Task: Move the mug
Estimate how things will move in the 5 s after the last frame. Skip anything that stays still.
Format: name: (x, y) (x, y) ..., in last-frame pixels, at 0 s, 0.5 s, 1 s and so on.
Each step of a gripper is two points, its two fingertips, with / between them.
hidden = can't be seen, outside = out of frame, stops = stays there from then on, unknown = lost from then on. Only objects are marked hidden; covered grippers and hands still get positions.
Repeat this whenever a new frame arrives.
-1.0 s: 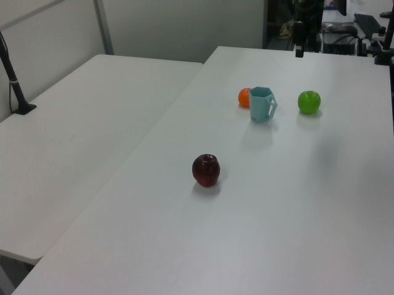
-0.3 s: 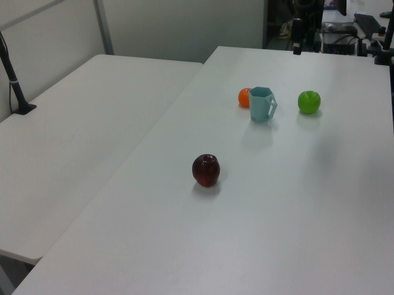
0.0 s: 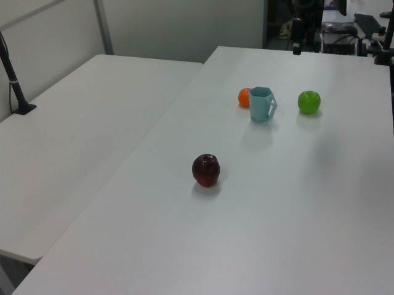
teal mug: (262, 104) (262, 104) (262, 104) (262, 104) (262, 104) (259, 104) (255, 104) (254, 98) (255, 87) (260, 84) (272, 90)
gripper: (308, 46)/(297, 55) (298, 50)/(283, 58) (288, 78)/(273, 87) (285, 92)/(271, 100) (278, 102)/(266, 110) (272, 107)/(267, 111) (271, 108)/(267, 110) (270, 101)/(266, 104) (273, 89)/(269, 92) (279, 87)/(275, 89) (291, 89)/(287, 92)

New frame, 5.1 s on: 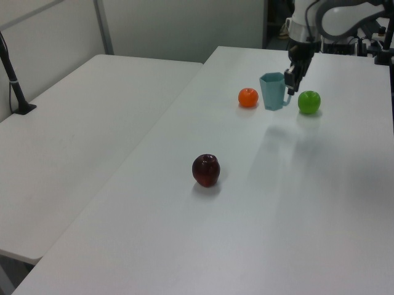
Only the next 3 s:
teal mug: (274, 91) (292, 116) (293, 123) (294, 128) stops
gripper: (294, 92)/(291, 95) (313, 113)/(311, 117) (314, 119)/(313, 123) (314, 123)/(312, 129) (313, 111)/(308, 126) (309, 62)/(301, 74) (314, 49)/(305, 61)

